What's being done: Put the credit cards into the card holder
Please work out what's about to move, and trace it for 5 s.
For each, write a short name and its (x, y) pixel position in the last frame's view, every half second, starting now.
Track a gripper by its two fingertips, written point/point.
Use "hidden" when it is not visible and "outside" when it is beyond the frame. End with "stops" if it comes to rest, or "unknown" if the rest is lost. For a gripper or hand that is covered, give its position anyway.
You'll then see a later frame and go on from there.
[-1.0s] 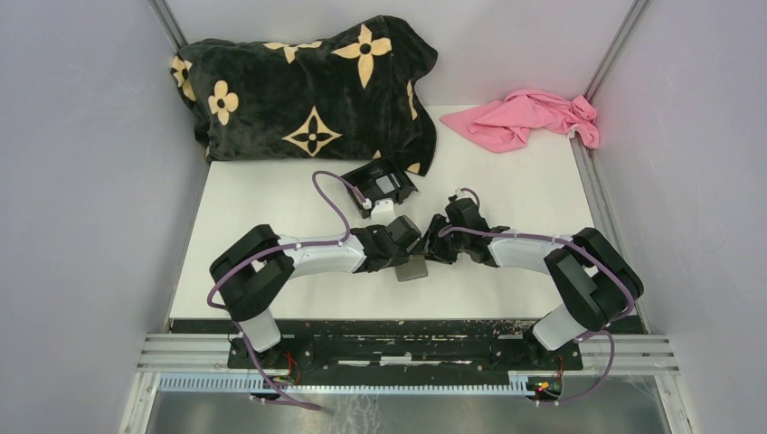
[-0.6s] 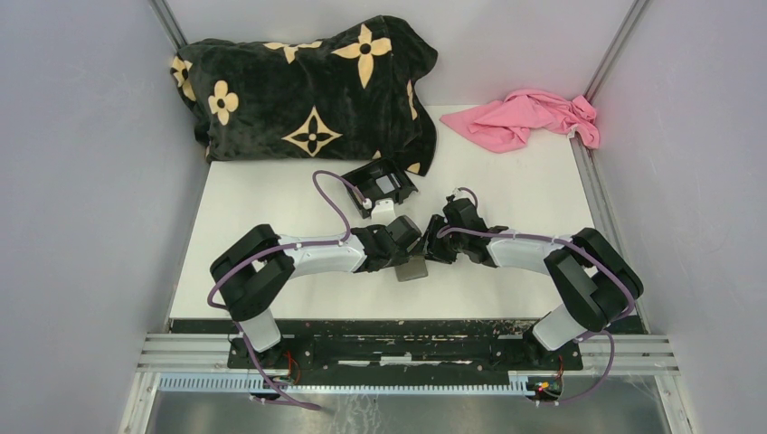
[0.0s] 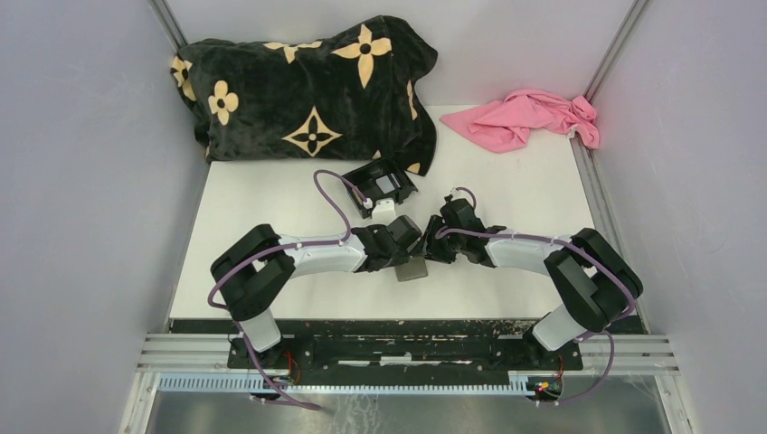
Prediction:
robot's left gripper: (393, 257)/(402, 255) (393, 257)/(403, 255) (393, 257)/(402, 256) (393, 258)/(403, 256) (393, 258)/(403, 256) (394, 258)/(403, 257) (394, 258)/(403, 256) (399, 247)/(406, 245) (401, 248)/(407, 246) (389, 264)/(397, 263) (377, 269)/(386, 267)
robot's right gripper: (414, 254)/(424, 257) (414, 254)/(424, 257) (414, 254)/(424, 256) (415, 255)/(423, 257) (415, 255)/(423, 256) (415, 255)/(423, 256) (416, 254)/(424, 255) (420, 250)/(428, 252) (422, 250)/(436, 253) stops

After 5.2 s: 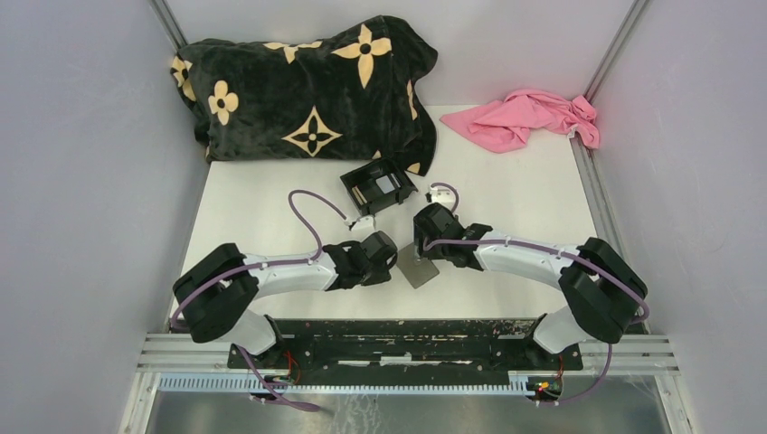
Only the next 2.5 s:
robot's left gripper: (379, 274)/(387, 272) (396, 266)/(404, 265) (402, 259)/(409, 258) (401, 255)/(409, 254) (377, 240)/(387, 239) (312, 203)/(345, 193)
robot's right gripper: (418, 248)/(438, 246) (436, 244)/(443, 244) (449, 263)/(451, 263) (445, 266)/(447, 266) (446, 236)/(460, 236) (480, 181)/(516, 185)

